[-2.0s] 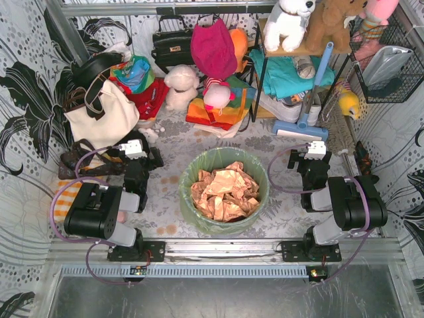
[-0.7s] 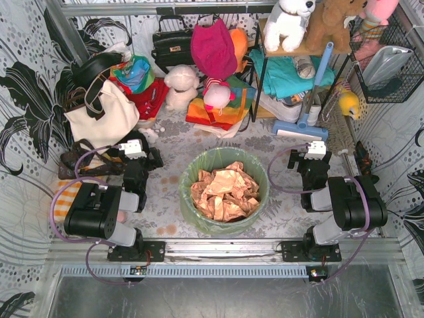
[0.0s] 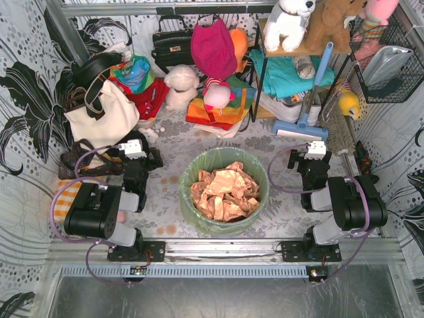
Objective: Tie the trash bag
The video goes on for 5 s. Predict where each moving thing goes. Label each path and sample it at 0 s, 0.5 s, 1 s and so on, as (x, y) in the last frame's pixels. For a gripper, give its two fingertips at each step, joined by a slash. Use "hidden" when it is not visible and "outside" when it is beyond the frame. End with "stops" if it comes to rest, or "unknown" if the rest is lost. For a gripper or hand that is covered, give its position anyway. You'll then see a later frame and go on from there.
robot's left gripper: (135, 150)/(156, 148) (134, 149)/(156, 146) (127, 138)/(149, 129) (137, 158)/(157, 148) (164, 197)/(181, 187) (177, 213)/(187, 208) (189, 213)/(196, 210) (176, 189)/(187, 184) (166, 171)/(179, 168) (177, 183)/(188, 183) (189, 181)/(189, 181)
robot's right gripper: (295, 152)/(317, 153) (295, 152)/(317, 153) (293, 142)/(315, 144) (281, 152)/(301, 157) (276, 167)/(292, 173) (275, 175)/(290, 181) (272, 179)/(285, 186) (278, 157)/(289, 163) (276, 160)/(287, 163) (255, 175)/(263, 175) (259, 174)/(259, 174)

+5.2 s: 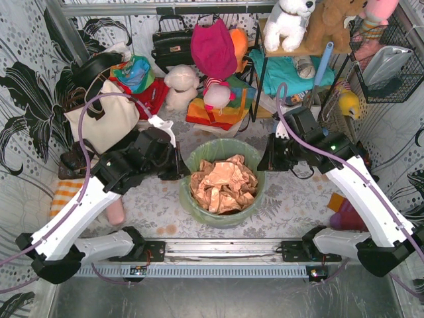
green plastic trash bag: (223, 183) (220, 175) stops
crumpled brown paper: (223, 184) (221, 176) stops
robot's left gripper: (190, 173)/(190, 173) (180, 159)/(197, 160) (152, 177)/(168, 171) (168, 204)/(181, 197) (183, 204)/(188, 200) (186, 204)/(191, 200) (191, 203)/(194, 200) (189, 203)/(189, 203) (178, 200)/(178, 200) (177, 200)/(178, 199) (177, 200)/(188, 195)
robot's right gripper: (258, 168)/(259, 168) (253, 156)/(260, 156) (269, 150)/(284, 153) (277, 171)/(291, 175) (275, 168)/(289, 173) (272, 170)/(285, 174) (270, 174)/(283, 178) (269, 182)/(281, 187) (260, 192)/(269, 195) (251, 193)/(259, 196) (251, 198)/(252, 198)

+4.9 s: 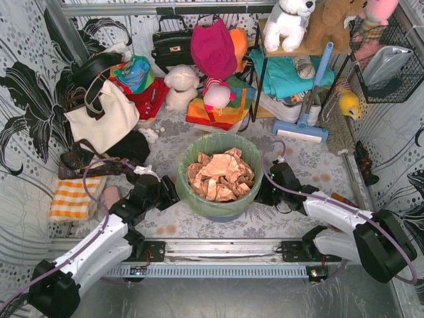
robot's left gripper: (176, 200)/(187, 195) (184, 206)/(195, 200) (189, 205)/(192, 204) (189, 202)/(192, 200) (193, 197)/(195, 189) (193, 203)/(195, 194) (189, 209)/(192, 199) (192, 202)/(193, 193) (193, 205)/(193, 199) (194, 203)/(194, 198) (194, 200)/(194, 200)
robot's right gripper: (251, 198)/(253, 199) (251, 198)/(251, 198) (251, 198)/(251, 198) (251, 199)/(251, 199) (252, 198)/(252, 198) (253, 196)/(253, 196) (264, 169)/(274, 173) (264, 171)/(273, 175) (265, 172)/(273, 176) (266, 173)/(274, 177) (267, 177)/(275, 180)

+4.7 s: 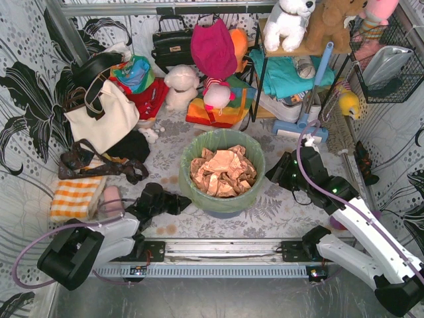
robot's left gripper: (195, 199)/(195, 199) (191, 192)/(191, 192) (181, 190)/(181, 189) (191, 210)/(195, 196) (196, 207)/(197, 199) (198, 202)/(198, 201) (189, 193)/(189, 193) (182, 192)/(182, 192) (184, 194)/(184, 194) (184, 194)/(184, 194) (180, 192)/(180, 192)
robot's right gripper: (267, 174)/(274, 178) (268, 176)/(276, 180) (267, 169)/(274, 172) (267, 169)/(274, 172) (267, 169)/(274, 172) (267, 169)/(274, 172) (266, 168)/(272, 170) (265, 183)/(273, 187) (251, 199)/(258, 203) (251, 199)/(253, 200) (258, 192)/(258, 192)

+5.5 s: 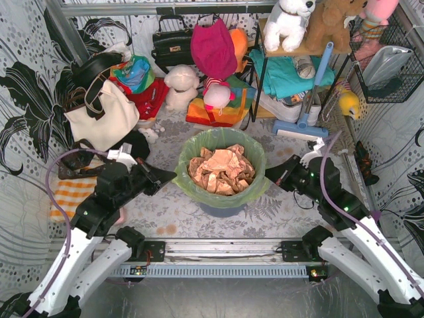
green plastic trash bag: (222, 168) (225, 165) (222, 168) (217, 169) (220, 166) (224, 164) (223, 164) (222, 165) (220, 163) (220, 158) (219, 154)
robot's left gripper: (176, 175)/(176, 175) (179, 171)/(179, 171) (191, 163)/(191, 163) (200, 156)/(200, 156) (207, 146)/(207, 146) (208, 145)/(208, 145) (209, 145)/(209, 145) (210, 141)/(210, 141) (197, 129)/(197, 129) (186, 120)/(186, 120) (204, 99)/(204, 99)
robot's right gripper: (263, 172)/(263, 172) (270, 166)/(270, 166) (250, 153)/(250, 153) (236, 150)/(236, 150) (232, 145)/(232, 145) (266, 156)/(266, 156) (237, 139)/(237, 139) (219, 129)/(219, 129) (234, 118)/(234, 118) (235, 108)/(235, 108) (223, 92)/(223, 92)

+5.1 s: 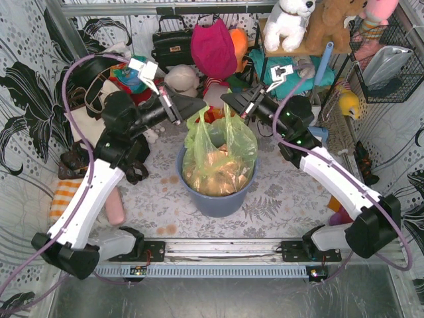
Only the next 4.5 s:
green plastic trash bag: (219, 154) (221, 159) (220, 157) (219, 156) (220, 156) (219, 154) (219, 150) (222, 145) (225, 145) (227, 142)
blue-grey waste bin: (217, 174) (217, 174) (217, 174) (217, 174) (217, 174) (217, 174) (219, 173) (224, 169) stops
crumpled brown paper: (217, 170) (217, 170) (217, 170) (217, 170) (217, 170) (217, 170) (220, 169) (224, 164) stops
robot's left gripper: (204, 101)/(204, 101) (189, 136)/(190, 141) (190, 135)/(199, 140) (171, 134)/(183, 130) (189, 137)/(193, 126) (193, 117)/(197, 106) (189, 75)/(186, 81) (191, 86)/(190, 95) (201, 96)/(201, 99) (190, 68)/(188, 78)
robot's right gripper: (223, 94)/(223, 94) (239, 126)/(239, 125) (232, 132)/(236, 127) (231, 134)/(236, 129) (227, 134)/(232, 130) (225, 127)/(230, 122) (233, 87)/(236, 78) (236, 93)/(240, 84) (237, 102)/(242, 94) (250, 81)/(256, 72)

